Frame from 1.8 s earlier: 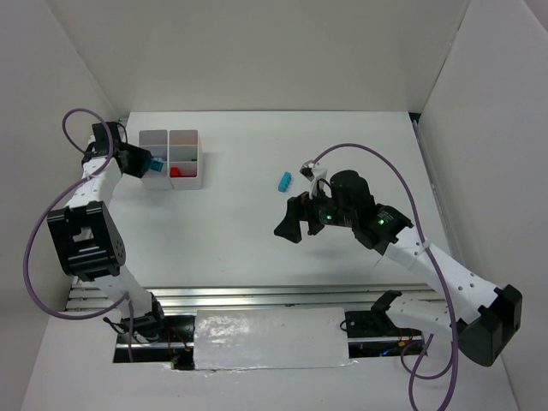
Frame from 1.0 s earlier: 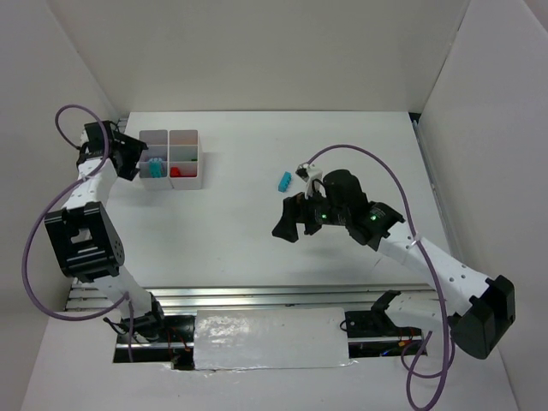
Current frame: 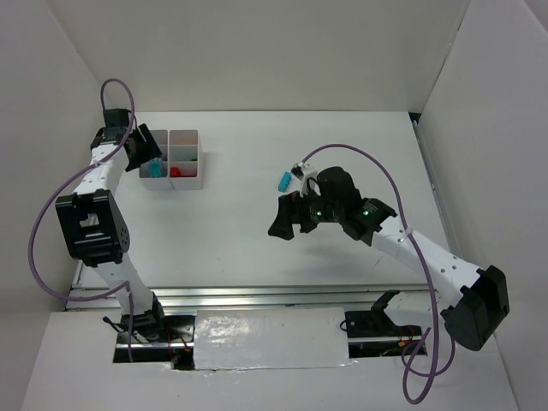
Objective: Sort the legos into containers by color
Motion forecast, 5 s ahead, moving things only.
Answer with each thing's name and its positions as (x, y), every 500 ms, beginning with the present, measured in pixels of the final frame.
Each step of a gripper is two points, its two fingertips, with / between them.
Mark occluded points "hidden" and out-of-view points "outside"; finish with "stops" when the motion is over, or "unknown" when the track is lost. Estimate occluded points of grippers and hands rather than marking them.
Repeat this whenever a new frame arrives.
robot's left gripper: (140, 164)/(159, 155) (147, 169)/(163, 162) (149, 168)/(160, 163) (146, 163)/(156, 158) (136, 164)/(144, 155) (146, 182)/(147, 171) (146, 171)/(147, 160) (146, 175)/(145, 164) (147, 182)/(146, 156) (139, 135)/(152, 110) (157, 207)/(180, 190)
robot's right gripper: (269, 231)/(289, 221) (269, 232)/(289, 221) (270, 232)/(290, 221) (269, 232)/(289, 221) (268, 234)/(288, 223) (267, 234)/(286, 223) (268, 234)/(286, 222) (267, 235)/(285, 222) (267, 235)/(285, 223) (269, 191)/(297, 195) (268, 179)/(291, 182)

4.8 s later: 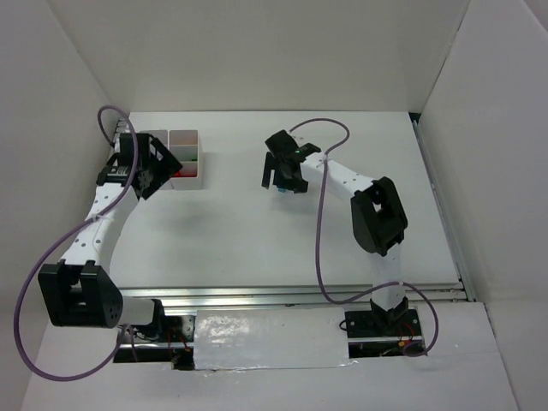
long teal lego brick: (284, 182) (277, 177) (274, 175) (272, 173) (275, 176) (269, 189) (243, 211) (240, 214) (186, 187) (147, 167) (153, 164)
robot's left gripper: (157, 186)/(179, 167) (155, 212)/(180, 197) (161, 215)/(186, 201) (164, 214)/(188, 200) (168, 217)/(192, 205) (174, 217)/(198, 206) (218, 211)/(234, 197) (239, 213)/(244, 207) (214, 186)/(220, 182) (137, 166)/(142, 159) (146, 165)/(150, 159)
robot's right gripper: (270, 187)/(296, 191) (272, 182)/(292, 185) (272, 190)/(296, 195) (259, 167)/(282, 177) (271, 177)/(284, 182) (278, 193)/(288, 195) (243, 222)/(249, 216) (244, 224)/(250, 217) (248, 227)/(266, 213) (264, 224)/(283, 211) (270, 231)/(289, 217)

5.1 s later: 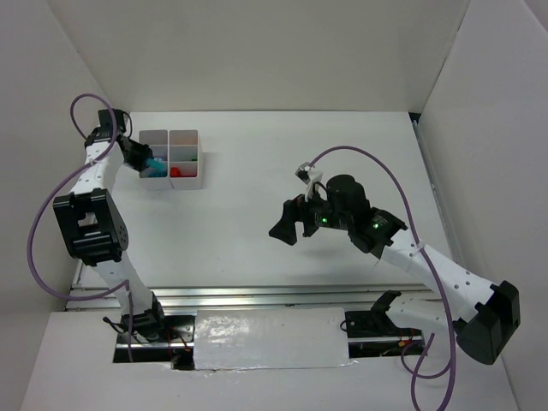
robot's left gripper: (147, 165)/(150, 159) (146, 173)/(154, 157) (136, 167)/(147, 145) (141, 171)/(152, 152) (160, 176)/(171, 159) (157, 170)/(167, 153) (157, 172)/(167, 155) (160, 174)/(170, 156) (160, 174)/(170, 156) (135, 139)/(153, 119) (99, 178)/(131, 161)
robot's right gripper: (270, 232)/(288, 217) (268, 235)/(286, 220) (267, 234)/(285, 220) (266, 234)/(284, 220) (263, 234)/(281, 221) (264, 234)/(282, 221) (264, 234)/(282, 221) (264, 235)/(282, 221) (263, 233)/(281, 219) (267, 212)/(290, 202) (349, 160)/(384, 168)

